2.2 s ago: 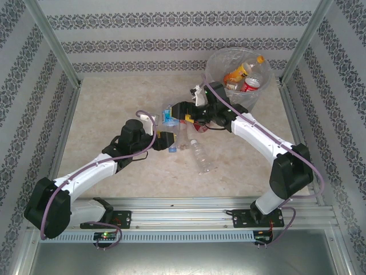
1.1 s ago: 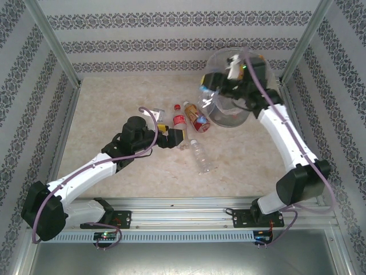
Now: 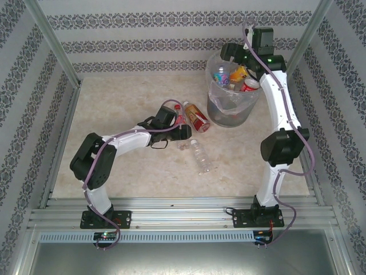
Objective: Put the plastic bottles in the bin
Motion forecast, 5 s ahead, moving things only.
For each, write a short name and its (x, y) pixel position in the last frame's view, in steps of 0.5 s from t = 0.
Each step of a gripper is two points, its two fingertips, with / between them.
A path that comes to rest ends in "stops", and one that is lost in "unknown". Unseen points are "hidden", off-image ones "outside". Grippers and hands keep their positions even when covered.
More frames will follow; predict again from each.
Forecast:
cola bottle with red cap: (181, 127) (180, 128) (180, 127) (187, 116) (196, 112) (214, 93) (239, 60) (239, 59) (235, 71) stops
clear bottle with white cap: (200, 156) (200, 156) (200, 156) (200, 156) (200, 156) (200, 156) (200, 156) (200, 156) (200, 156) (197, 155) (194, 149)
robot's left gripper: (173, 134)/(188, 133) (174, 137)/(186, 136) (174, 138)/(183, 138) (183, 130)/(190, 131) (190, 129)/(197, 131) (188, 130)/(202, 133) (187, 147)/(203, 146) (190, 155)/(207, 153) (193, 162)/(210, 160) (194, 163)/(204, 162) (191, 154)/(201, 156)
robot's right gripper: (225, 51)/(245, 56) (224, 67)/(246, 68) (207, 102)/(224, 106) (189, 107)/(204, 112) (187, 110)/(198, 113) (201, 92)/(210, 95) (235, 40)/(247, 43) (233, 54)/(247, 55) (235, 60)/(258, 61) (221, 109)/(241, 111) (195, 129)/(210, 133)

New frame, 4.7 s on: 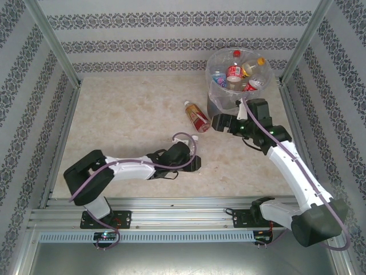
clear bottle with white cap: (193, 153) (194, 146) (194, 142) (196, 139) (202, 134) (218, 111) (234, 89) (246, 71) (243, 74) (241, 77) (240, 78)
robot's left gripper: (189, 161)/(199, 162) (191, 152)/(201, 155) (190, 148)/(201, 152) (191, 144)/(202, 148) (191, 141)/(207, 146) (187, 135)/(204, 135) (187, 132)/(205, 129) (188, 128)/(205, 124) (188, 128)/(205, 123) (191, 125)/(207, 119) (191, 121)/(205, 116)
robot's right gripper: (214, 121)/(232, 125) (190, 132)/(205, 135) (188, 131)/(201, 134) (188, 133)/(201, 136) (197, 124)/(206, 126) (235, 64)/(246, 68) (243, 54)/(254, 58) (244, 62)/(259, 66) (246, 64)/(267, 70) (247, 82)/(269, 86) (236, 98)/(258, 100)

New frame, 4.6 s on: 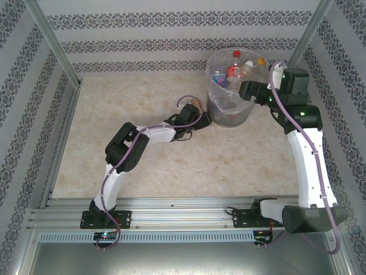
tea bottle with red and gold label: (198, 112) (195, 117) (191, 123) (193, 120) (202, 124) (217, 99) (231, 63) (232, 61) (230, 63) (230, 68) (229, 69)
robot's left gripper: (191, 124)/(207, 118) (192, 121)/(205, 117) (186, 130)/(198, 128) (185, 132)/(195, 133) (196, 133)/(205, 137) (196, 125)/(209, 132) (178, 122)/(194, 132) (169, 126)/(187, 136) (166, 127)/(184, 136) (157, 124)/(177, 133) (126, 123)/(148, 126)
robot's right gripper: (244, 86)/(266, 90) (235, 100)/(256, 102) (224, 123)/(243, 125) (203, 124)/(217, 129) (196, 120)/(209, 125) (206, 102)/(214, 105) (231, 50)/(240, 54) (225, 56)/(235, 61) (229, 52)/(244, 58) (232, 59)/(253, 64) (245, 92)/(267, 94)

